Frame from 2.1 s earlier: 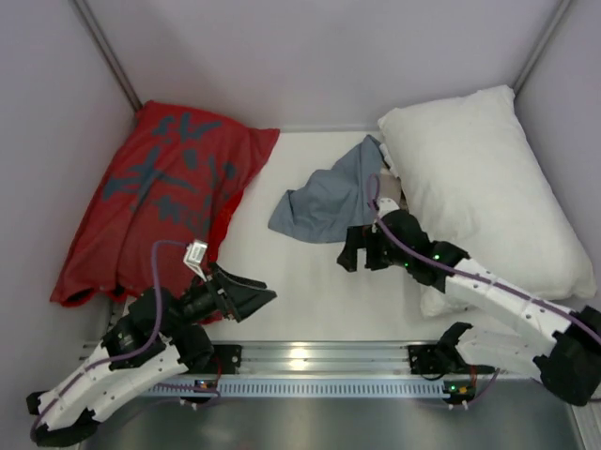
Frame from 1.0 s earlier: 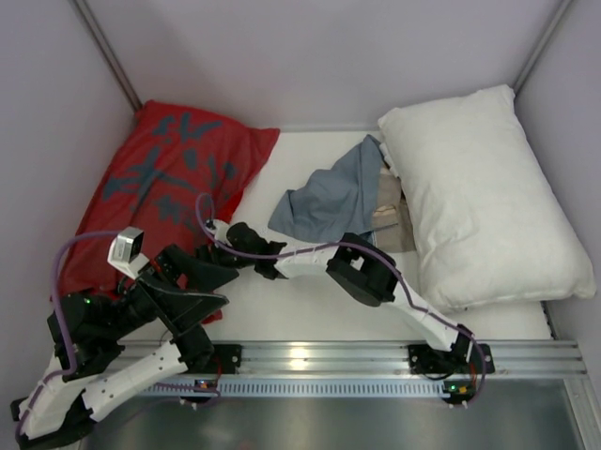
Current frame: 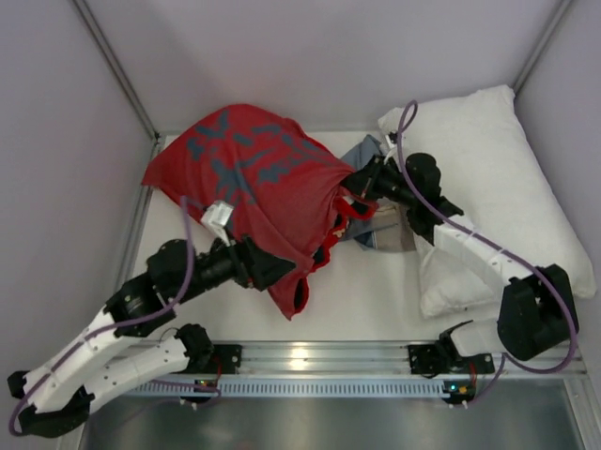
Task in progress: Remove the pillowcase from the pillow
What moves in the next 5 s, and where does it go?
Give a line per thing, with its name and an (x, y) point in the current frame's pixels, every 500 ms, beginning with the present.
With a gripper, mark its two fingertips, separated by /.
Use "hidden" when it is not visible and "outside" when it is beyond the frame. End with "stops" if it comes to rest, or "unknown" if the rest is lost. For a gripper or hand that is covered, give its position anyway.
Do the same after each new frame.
red patterned pillowcase: (260, 192) (260, 208) stops
robot's left gripper: (276, 256)/(296, 263) (316, 221)/(349, 234) (322, 244)/(344, 270) (327, 253)/(341, 275) (327, 250)/(340, 274) (328, 248)/(341, 271) (327, 241)/(339, 262) (330, 241)/(343, 264) (336, 248)/(342, 257) (340, 254)/(340, 254) (344, 255)/(344, 255)
robot's right gripper: (338, 182)/(339, 182) (363, 217)/(392, 220) (369, 274)/(391, 281) (367, 277)/(382, 286) (365, 276)/(379, 285) (365, 277)/(377, 286) (365, 277)/(377, 286) (364, 276)/(376, 285) (354, 274)/(364, 283) (354, 259)/(360, 267) (345, 260)/(351, 266)

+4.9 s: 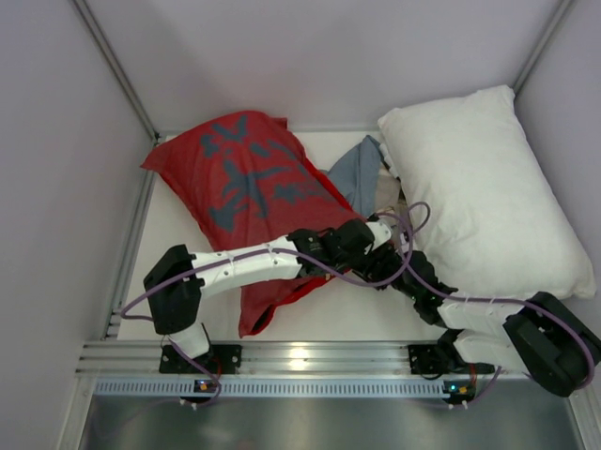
red patterned pillowcase: (260, 208) (260, 208) (260, 208) (260, 208) (260, 208) (260, 208) (260, 208) (259, 206) (253, 197) stops
robot's left gripper: (344, 254)/(344, 254) (343, 256)/(343, 256) (329, 248)/(348, 276) (324, 243)/(343, 270) (323, 242)/(342, 269) (321, 239)/(341, 266) (320, 240)/(340, 266) (334, 244)/(334, 244) (304, 175)/(304, 175) (313, 192)/(313, 192) (333, 207)/(333, 207)
robot's right gripper: (346, 262)/(353, 268) (343, 260)/(344, 260) (342, 262)/(342, 262) (343, 259)/(343, 259) (344, 262)/(344, 263) (344, 266)/(344, 266) (343, 265)/(344, 265) (345, 264)/(346, 264) (352, 276)/(352, 277) (358, 267)/(359, 267) (334, 278)/(350, 285)

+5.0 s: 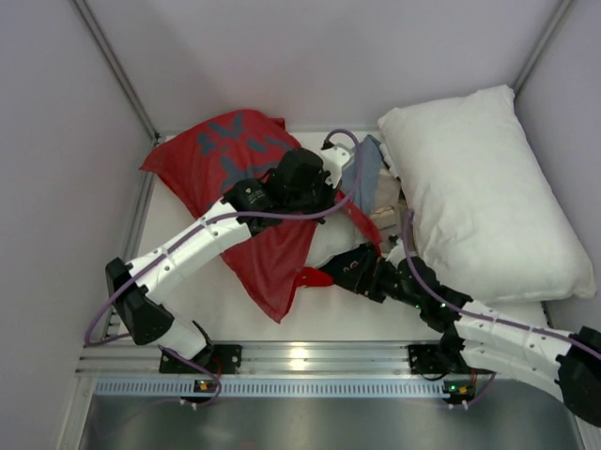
red patterned pillowcase: (254, 201) (254, 201) (254, 201) (254, 202) (259, 208) (259, 208) (261, 210) (262, 210) (263, 210) (262, 209) (261, 214)
robot's left gripper: (333, 207)/(333, 207) (338, 207)/(338, 207) (338, 208)/(338, 208) (327, 209)/(327, 209) (321, 163)/(321, 163) (324, 197)/(324, 197) (330, 197)/(330, 197) (333, 199)/(333, 199) (334, 201)/(334, 201) (334, 203)/(334, 203) (345, 205)/(345, 205)
robot's right gripper: (333, 278)/(350, 285) (315, 263)/(329, 277) (295, 259)/(306, 274) (295, 283)/(296, 283) (304, 317)/(317, 320) (322, 272)/(345, 275) (338, 255)/(363, 264) (327, 240)/(345, 251) (339, 236)/(353, 251) (341, 227)/(354, 243) (320, 244)/(320, 244)

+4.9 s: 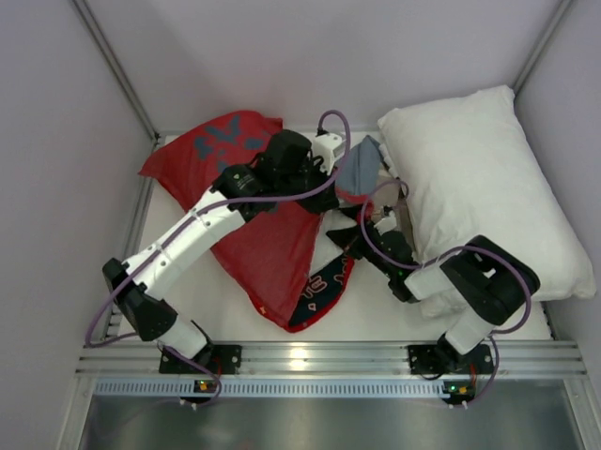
red patterned pillowcase: (260, 209) (263, 229) (259, 226) (260, 230) (263, 238) (275, 244) (261, 236) (258, 234) (261, 229) (279, 229) (273, 243)
white inner pillow: (264, 202) (269, 218) (263, 219) (264, 222) (275, 230) (297, 237) (287, 233) (288, 233) (303, 232) (321, 226) (317, 236)
robot's left gripper: (339, 205)/(339, 205) (331, 201)/(331, 201) (361, 213)/(361, 213) (349, 215)/(349, 215) (317, 210)/(317, 210) (267, 211)/(275, 211) (307, 277)/(334, 292) (310, 299)/(340, 311) (295, 311)/(296, 311) (309, 331)/(309, 331) (357, 343)/(357, 343)
robot's right gripper: (327, 233)/(328, 233) (333, 250)/(333, 250) (317, 255)/(317, 255) (318, 239)/(318, 239) (343, 243)/(344, 243) (389, 229)/(390, 229) (362, 235)/(363, 235) (364, 244)/(365, 244) (390, 214)/(391, 214) (394, 179)/(395, 179) (370, 196)/(371, 196)

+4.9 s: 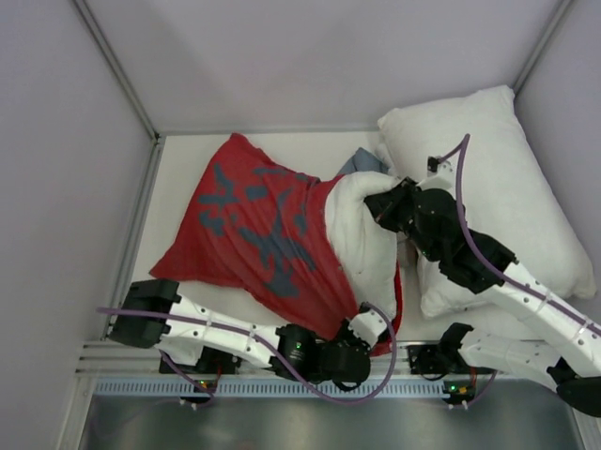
red patterned pillowcase: (269, 244) (310, 235) (327, 231) (292, 231) (262, 224) (252, 221) (253, 234) (250, 245) (252, 247) (264, 252) (280, 253)
white inner pillow: (310, 236) (377, 236) (409, 236) (359, 252) (321, 261) (310, 263) (327, 263) (340, 263) (343, 254) (364, 236) (389, 225)
blue-grey and beige cloth: (364, 195) (368, 194) (370, 193) (361, 186) (346, 185) (340, 187) (340, 188) (340, 189) (330, 185) (321, 181) (320, 178)
robot's left gripper: (367, 346)/(367, 346) (310, 309)/(310, 309) (315, 300)/(347, 318) (318, 249)/(353, 271) (323, 205)/(356, 222) (305, 217)/(323, 225) (269, 203)/(271, 203) (254, 209)/(255, 208) (267, 227)/(294, 228) (287, 261)/(296, 260) (294, 267)/(294, 267)
robot's right gripper: (368, 197)/(369, 197) (456, 172)/(458, 172) (497, 174)/(499, 174) (433, 209)/(435, 210) (392, 253)/(393, 253) (386, 260)/(387, 260) (407, 259)/(407, 259) (446, 250)/(447, 250) (408, 209)/(410, 210) (414, 188)/(415, 189) (471, 160)/(472, 161)

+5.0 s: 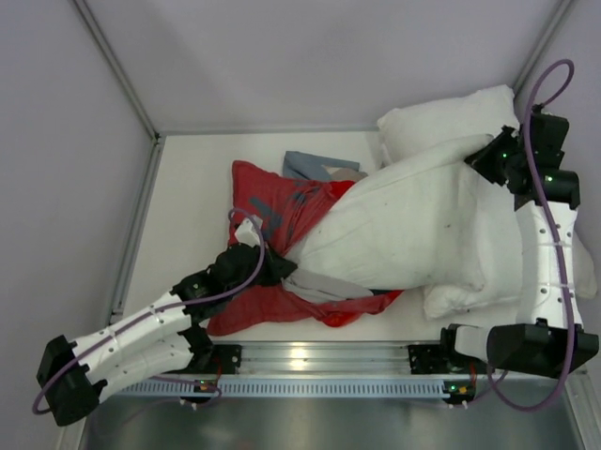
red patterned pillowcase: (282, 253) (273, 253) (266, 244) (260, 235) (254, 223) (246, 217) (236, 211) (255, 220) (287, 223) (306, 221) (313, 223)
white inner pillow: (391, 225) (383, 223) (372, 221) (362, 220) (350, 222) (348, 221) (338, 213) (343, 184) (380, 173) (409, 175) (414, 173)
blue-grey and beige cloth: (321, 178) (318, 176) (317, 169) (316, 163) (311, 159) (310, 158) (305, 157) (298, 159) (308, 159) (319, 157) (319, 157)
robot's left gripper: (294, 267)/(294, 267) (274, 252)/(305, 254) (300, 254)/(307, 254) (276, 224)/(277, 224) (247, 212)/(278, 209) (276, 266)/(305, 266) (283, 261)/(283, 261) (271, 261)/(271, 261) (270, 262)/(290, 263) (258, 269)/(288, 268) (286, 295)/(311, 297)
robot's right gripper: (470, 159)/(472, 160) (423, 177)/(451, 188) (415, 240)/(443, 243) (385, 256)/(406, 262) (388, 240)/(414, 244) (381, 268)/(407, 276) (365, 273)/(366, 273) (373, 177)/(374, 177) (453, 139)/(454, 139) (494, 154)/(494, 155) (485, 149)/(486, 150)

